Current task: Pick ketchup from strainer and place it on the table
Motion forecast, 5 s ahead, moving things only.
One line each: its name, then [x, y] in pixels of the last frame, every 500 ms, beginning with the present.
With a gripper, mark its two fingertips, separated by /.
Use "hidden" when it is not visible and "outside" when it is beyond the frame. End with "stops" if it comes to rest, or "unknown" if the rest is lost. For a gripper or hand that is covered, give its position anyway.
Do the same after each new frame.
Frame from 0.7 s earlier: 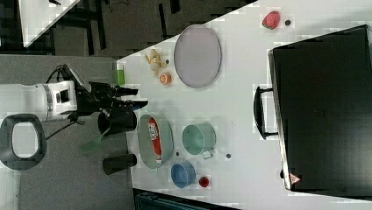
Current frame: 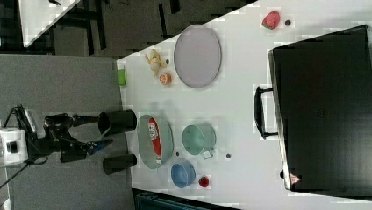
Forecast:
red ketchup bottle: [155, 139] [155, 139] [155, 139] [155, 139] [155, 139] [155, 139] [154, 139] [147, 139] [135, 135] [134, 115] [141, 101]
black robot gripper: [101, 119]/[113, 141] [104, 133]/[114, 145] [112, 141]/[122, 148] [121, 148]/[132, 150] [138, 146]/[147, 147] [152, 143]/[160, 143] [153, 139]/[159, 140] [147, 138]/[153, 138] [135, 135]/[142, 136] [134, 115]/[142, 116] [140, 101]/[149, 102]

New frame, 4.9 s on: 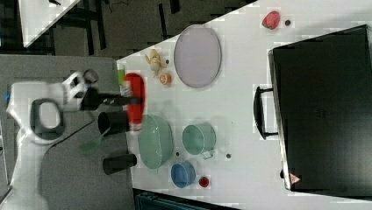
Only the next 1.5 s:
red ketchup bottle: [134, 100] [161, 103] [188, 107] [215, 110]
black robot gripper: [134, 100]/[142, 101] [161, 103]/[169, 104] [189, 107]/[196, 107] [216, 110]/[223, 111]

